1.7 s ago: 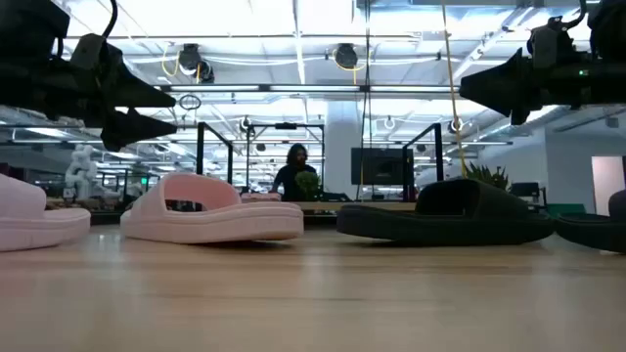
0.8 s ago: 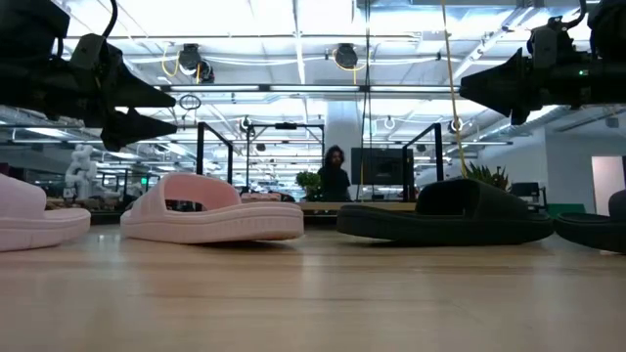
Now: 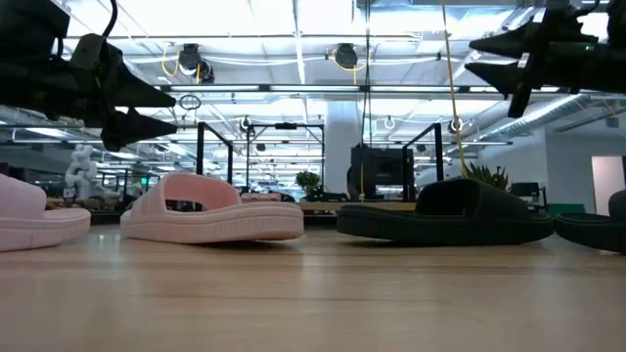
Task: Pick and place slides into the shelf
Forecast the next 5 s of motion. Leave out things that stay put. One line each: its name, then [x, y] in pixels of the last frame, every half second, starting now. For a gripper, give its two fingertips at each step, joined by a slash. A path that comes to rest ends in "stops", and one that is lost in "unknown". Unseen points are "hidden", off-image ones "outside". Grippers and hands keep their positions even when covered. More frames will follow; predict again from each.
robot's left gripper: [178, 129]/[175, 103] [181, 70]/[174, 30] [171, 11]/outside outside outside outside outside [97, 11]/outside [96, 23]/outside [96, 23]/outside outside
robot's right gripper: [466, 59]/[464, 76] [497, 3]/[489, 25] outside outside outside [238, 31]/[239, 35] [234, 93]/[237, 102] [234, 137]/[239, 138] [226, 190]/[232, 187] [222, 172]/[229, 168] [225, 155]/[234, 150]

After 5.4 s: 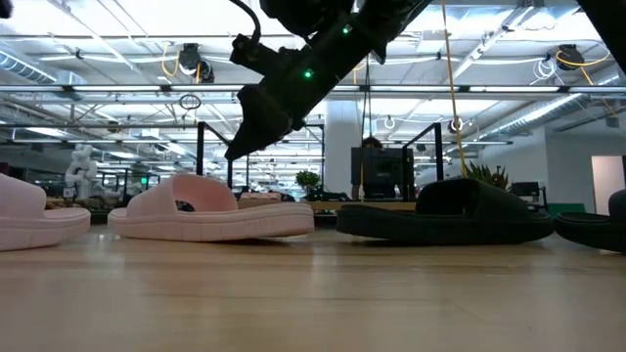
pink slide sandal: [31, 216] [31, 216] [31, 216] [31, 216] [31, 216] [28, 216] [23, 185] [90, 52] [244, 38] [274, 119] [260, 154]
robot's left gripper: outside outside outside outside outside outside outside [117, 38]/[117, 38] [268, 41]/[268, 41] [285, 130]/[285, 130] [262, 157]/[262, 157]
robot's right gripper: [229, 156]/[238, 151] [236, 96]/[245, 94] [242, 66]/[251, 67] [250, 88]/[258, 87] [259, 109]/[266, 106] [259, 110]/[266, 107] [258, 109]/[266, 107] [276, 52]/[288, 45] outside outside outside

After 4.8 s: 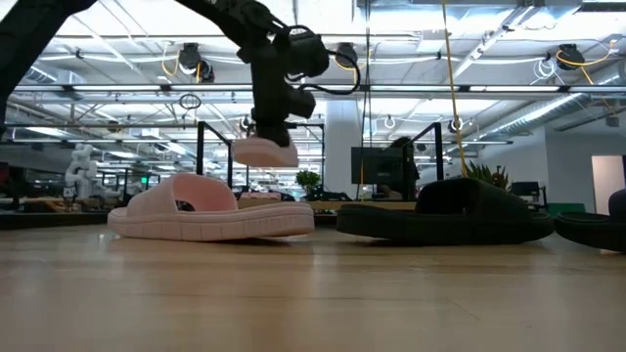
pink slide sandal: [265, 152] [251, 156] [243, 172] [240, 181] stops
robot's left gripper: [274, 149]/[274, 149] [259, 158]/[259, 158] [251, 171]/[251, 171] [248, 185]/[248, 185] [248, 186]/[249, 187] [250, 185]/[250, 192] [251, 182]/[251, 195] [246, 171]/[248, 184] [247, 119]/[254, 123] [176, 78]/[169, 62] [81, 60]/[89, 40]

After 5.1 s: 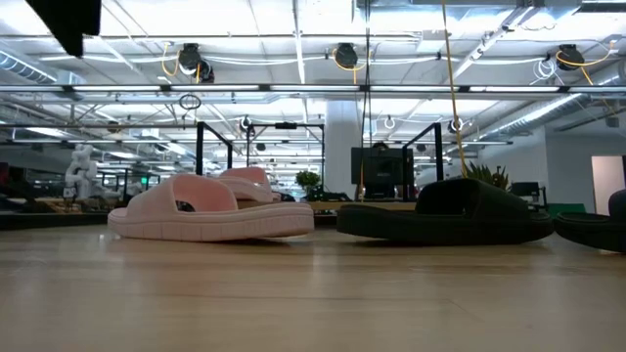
robot's left gripper: [70, 55]/[84, 36] [3, 46]/[26, 39] [89, 55]/[110, 41] [107, 137]/[126, 124] [105, 146]/[126, 136] [87, 125]/[114, 112] [96, 118]/[121, 104] [100, 118]/[124, 105] [101, 118]/[125, 106] [106, 118]/[129, 106] [107, 118]/[131, 106]
robot's right gripper: outside outside [231, 58]/[235, 58] outside outside [221, 54]/[220, 47] [215, 155]/[210, 139] [213, 158]/[209, 144] [224, 209]/[216, 189] [210, 181]/[203, 161] [199, 168]/[195, 150]

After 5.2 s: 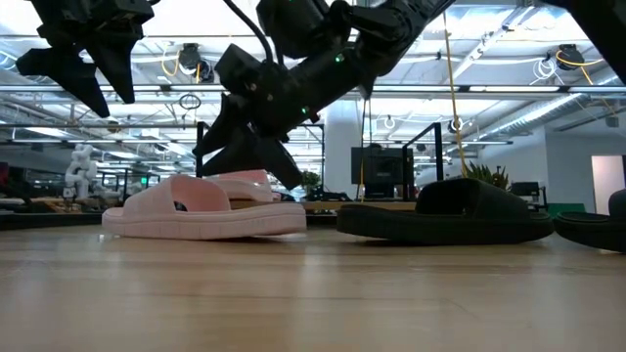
pink slide sandal: [202, 211] [202, 211] [202, 211] [202, 211] [204, 210] [220, 191] [276, 73] [291, 38] [290, 83] [290, 110] [286, 119]
robot's left gripper: [107, 118]/[131, 106] [108, 118]/[130, 106] [109, 117]/[132, 106] [107, 119]/[129, 108] [111, 120]/[133, 111] [110, 120]/[132, 111] [107, 121]/[128, 113] [107, 121]/[128, 113] [102, 122]/[122, 115] [88, 123]/[108, 118] [92, 115]/[112, 107]
robot's right gripper: [201, 169]/[197, 152] [208, 175]/[205, 160] [208, 194]/[204, 178] [200, 189]/[198, 173] [186, 192]/[185, 178] [205, 170]/[205, 169] [251, 25]/[251, 25] [303, 22]/[304, 22] [293, 70]/[293, 70] [300, 86]/[300, 86] [294, 98]/[294, 98]

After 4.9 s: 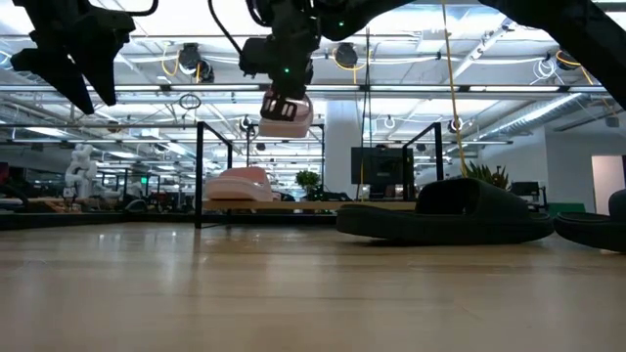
pink slide sandal: [286, 114] [287, 137] [287, 156] [285, 165] [288, 167] [289, 175] [288, 183] stops
robot's right gripper: [294, 92]/[294, 92] [296, 123]/[296, 123] [304, 141]/[304, 141] [300, 155]/[300, 155] [301, 154]/[301, 154] [301, 165]/[301, 165] [301, 172]/[301, 172] [293, 182]/[295, 180] [290, 188]/[297, 181] [291, 177]/[299, 169] [294, 179]/[302, 169]

